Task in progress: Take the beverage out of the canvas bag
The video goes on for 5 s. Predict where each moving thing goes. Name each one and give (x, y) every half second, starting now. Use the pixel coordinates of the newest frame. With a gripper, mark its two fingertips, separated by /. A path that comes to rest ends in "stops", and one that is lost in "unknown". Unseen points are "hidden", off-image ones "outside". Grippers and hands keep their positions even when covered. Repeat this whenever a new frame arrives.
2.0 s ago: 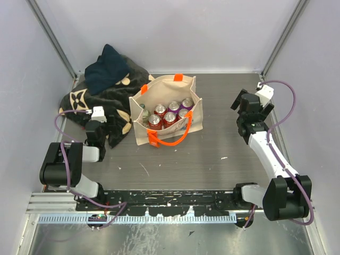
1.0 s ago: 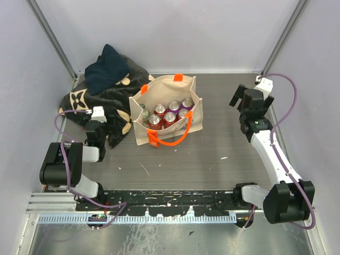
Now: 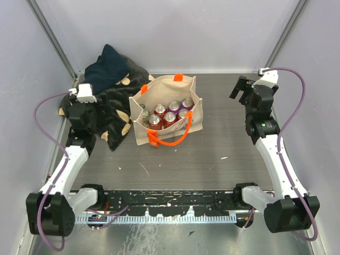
canvas bag with orange handles: (167, 110) (167, 110) (167, 110) (167, 111) (167, 114) (168, 117) (169, 117) stops
robot's left gripper: (89, 98)/(108, 97) (108, 95)/(126, 96) (127, 98)/(145, 101) (135, 116)/(152, 119) (141, 127)/(157, 131) (146, 135)/(162, 139) (146, 135)/(163, 139) (146, 135)/(163, 139) (148, 135)/(165, 140) stops
robot's right gripper: (236, 86)/(257, 92) (212, 80)/(232, 80) (201, 69)/(215, 67) (171, 90)/(180, 87) (177, 117)/(185, 114) (177, 125)/(191, 120) (183, 114)/(196, 113) (180, 109)/(196, 110) (180, 111)/(195, 113) stops

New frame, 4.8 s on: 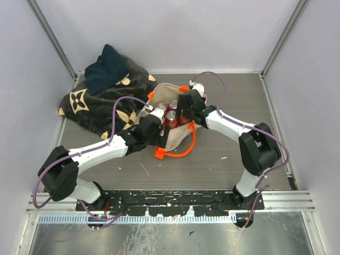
robot's right gripper: (180, 112)/(194, 114) (181, 113)/(192, 114) (180, 113)/(192, 113) (182, 113)/(194, 112) (182, 111)/(197, 111) (182, 112)/(197, 112) (182, 114)/(197, 114) (183, 114)/(196, 114) (185, 111)/(199, 108) (199, 88)/(215, 86) (242, 81)/(259, 84)

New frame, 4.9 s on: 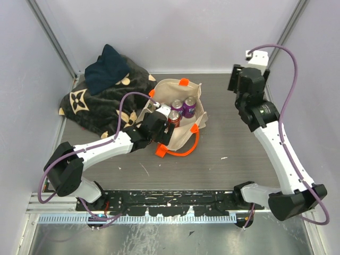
red cola can: (174, 120) (174, 120) (174, 120) (174, 120) (173, 120) (173, 120) (174, 120) (174, 120) (174, 120) (174, 120) (177, 107)
robot's right gripper: (237, 78)/(255, 81) (233, 105)/(247, 108) (230, 108)/(242, 112) (229, 102)/(245, 108) (204, 73)/(223, 75) (174, 93)/(189, 90) (167, 112)/(184, 107) (167, 119)/(182, 115) (168, 122)/(180, 118) (167, 122)/(180, 118) (168, 106)/(182, 101)

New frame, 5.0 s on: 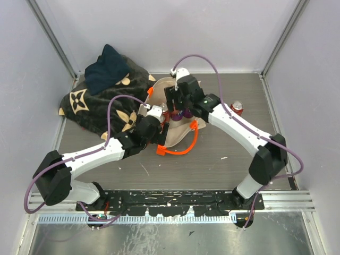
red cola can: (177, 106) hidden hidden (232, 131) stops
robot's right gripper: (168, 104)/(182, 99) (203, 76)/(221, 74) (233, 104)/(249, 107) (228, 125)/(242, 130) (227, 126)/(240, 131) (229, 115)/(247, 123) (195, 79)/(215, 81) (172, 101)/(191, 101) (182, 101)/(199, 107) stops

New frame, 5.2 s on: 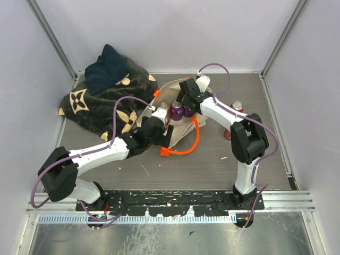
purple Fanta can: (189, 107) (189, 106) (188, 106) (188, 107) (188, 105) (185, 95) (204, 79) (230, 98) (218, 104) (215, 110) (215, 110)
robot's right gripper: (183, 99)/(197, 105) (185, 98)/(196, 103) (184, 99)/(196, 104) (184, 99)/(196, 103) (180, 99)/(193, 99) (173, 88)/(188, 87) (196, 66)/(213, 67) (224, 87)/(238, 90) (212, 95)/(226, 98) (209, 103)/(221, 106) (208, 100)/(223, 104)

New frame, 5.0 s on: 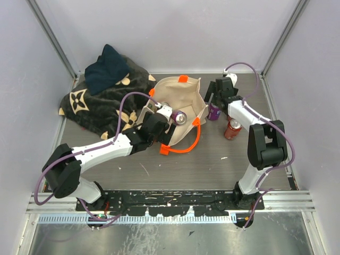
purple Fanta can: (178, 117) (178, 117) (178, 117) (178, 118) (178, 118) (178, 118) (178, 117) hidden (202, 81) hidden (220, 122)
robot's left gripper: (152, 127)/(168, 134) (152, 126)/(168, 134) (152, 126)/(168, 134) (152, 127)/(168, 134) (151, 127)/(168, 134) (151, 126)/(168, 134) (151, 126)/(168, 134) (152, 125)/(168, 132) (152, 123)/(168, 131) (149, 120)/(166, 128) (147, 116)/(164, 124)
robot's right gripper: (209, 98)/(224, 103) (201, 73)/(218, 75) (177, 98)/(192, 94) (172, 116)/(188, 110) (171, 123)/(187, 117) (174, 123)/(185, 118) (174, 122)/(186, 117) (176, 106)/(190, 102) (203, 88)/(220, 86) (219, 115)/(236, 115) (210, 129)/(225, 129)

